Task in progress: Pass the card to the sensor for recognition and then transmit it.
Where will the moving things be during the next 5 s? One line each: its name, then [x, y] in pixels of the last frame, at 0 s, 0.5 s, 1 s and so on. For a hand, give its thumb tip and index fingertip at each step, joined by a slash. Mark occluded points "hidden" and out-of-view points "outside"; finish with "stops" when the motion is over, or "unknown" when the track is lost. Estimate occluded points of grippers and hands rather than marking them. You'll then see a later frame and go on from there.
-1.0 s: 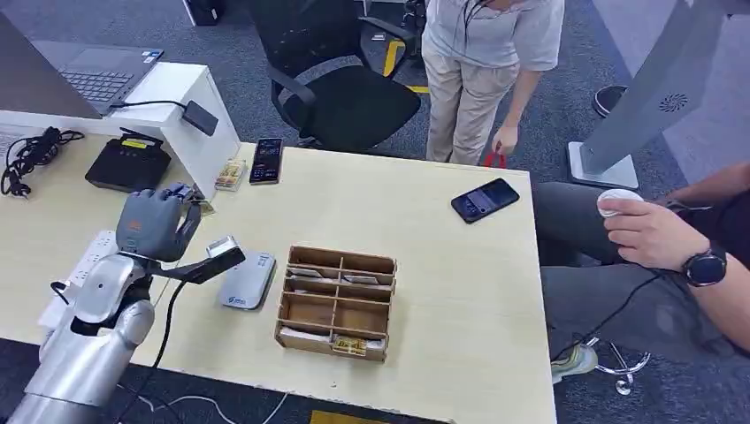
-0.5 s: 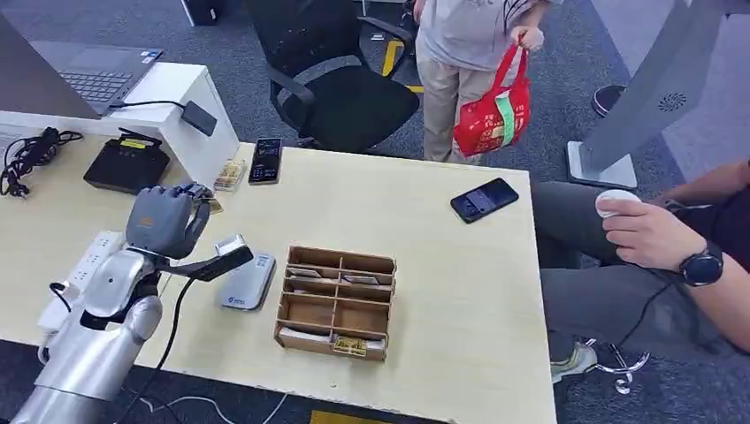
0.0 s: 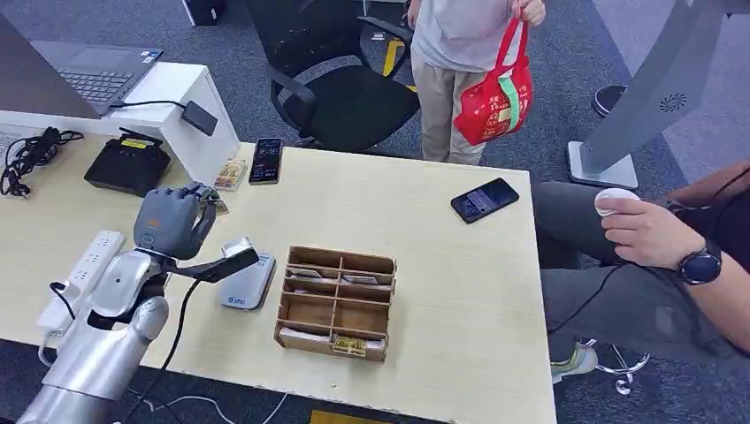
small yellow card: [213, 201] [199, 209] [190, 216] [192, 219] [193, 220] [204, 215] [212, 214] [191, 232] [180, 239] stops
red tote bag: [495, 98] [495, 94] [496, 89] [496, 88] [522, 63] hidden hidden hidden hidden hidden hidden
white round device: [618, 204] [618, 204] [617, 204] [611, 202] [605, 200] [600, 196] [595, 190] [594, 187] [594, 187] [596, 192] [596, 194]
robot hand: [211, 205]/[209, 191] [196, 213]/[193, 199] [186, 219]/[183, 205] [189, 221]/[185, 207] [190, 222]/[187, 208] [201, 217]/[198, 203] [208, 217]/[205, 203] [187, 236]/[184, 222] [177, 243]/[175, 229] [175, 246]/[172, 232] [179, 248]/[177, 234]
seated person's hand with watch: [625, 199]/[596, 204] [625, 198]/[597, 203] [624, 198]/[597, 203] [619, 197]/[591, 201] [612, 195]/[585, 200] [607, 191]/[580, 196] [602, 186]/[575, 190] [601, 182]/[573, 186] [601, 182]/[574, 187] [603, 187]/[576, 192] [603, 189]/[575, 194]
visitor's hand, image left: [413, 19]/[413, 28] [413, 19]/[413, 29] [412, 20]/[411, 30] [410, 20]/[409, 30] [413, 32]/[412, 42] [415, 48]/[415, 58] [415, 59]/[415, 70] stops

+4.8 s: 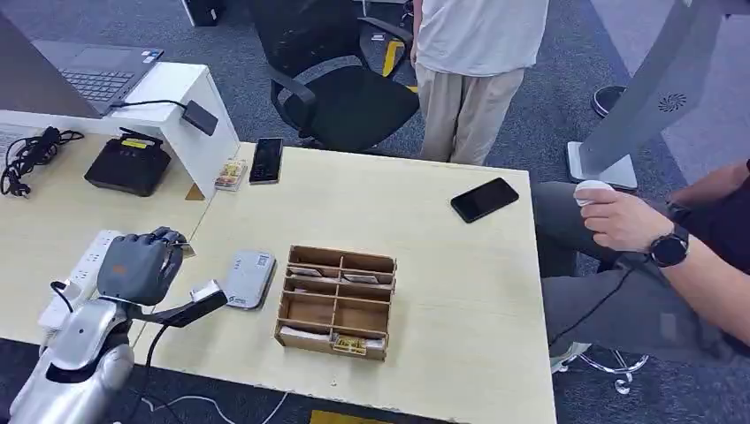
small yellow card: [180, 244] [185, 245] [198, 231] [206, 228] [194, 242] [210, 233] [237, 213] [241, 208] [232, 205] [234, 199] [240, 194]
red tote bag: hidden hidden hidden hidden hidden hidden [533, 102] [499, 165] hidden hidden hidden
white round device: [595, 194] [596, 193] [601, 197] [598, 191] [599, 190] [597, 187] [592, 183] [585, 183] [582, 181] [580, 176] [578, 171]
robot hand: [177, 248]/[175, 234] [183, 248]/[180, 234] [195, 234]/[191, 220] [203, 230]/[200, 217] [190, 245]/[187, 231] [205, 236]/[202, 222] [233, 216]/[229, 201] [238, 212]/[233, 197] [229, 207]/[224, 193] [231, 202]/[226, 188] [237, 196]/[232, 182]
seated person's hand with watch: [602, 190]/[574, 194] [604, 189]/[577, 193] [608, 192]/[581, 197] [605, 186]/[578, 191] [606, 185]/[579, 189] [604, 183]/[577, 186] [599, 179]/[572, 182] [593, 178]/[566, 182] [590, 177]/[563, 181] [588, 173]/[561, 176] [586, 168]/[560, 171]
visitor's hand, image right: outside outside outside outside outside outside [550, 23]/[558, 32] [506, 108]/[514, 115] [473, 167]/[479, 175] [405, 176]/[411, 190] [326, 175]/[334, 196]
visitor's hand, image left: [416, 56]/[416, 67] [418, 56]/[417, 67] [425, 57]/[425, 68] outside outside outside [410, 42]/[405, 52] [374, 52]/[368, 61] [319, 70]/[313, 78] [295, 74]/[288, 82] [278, 75]/[271, 81]

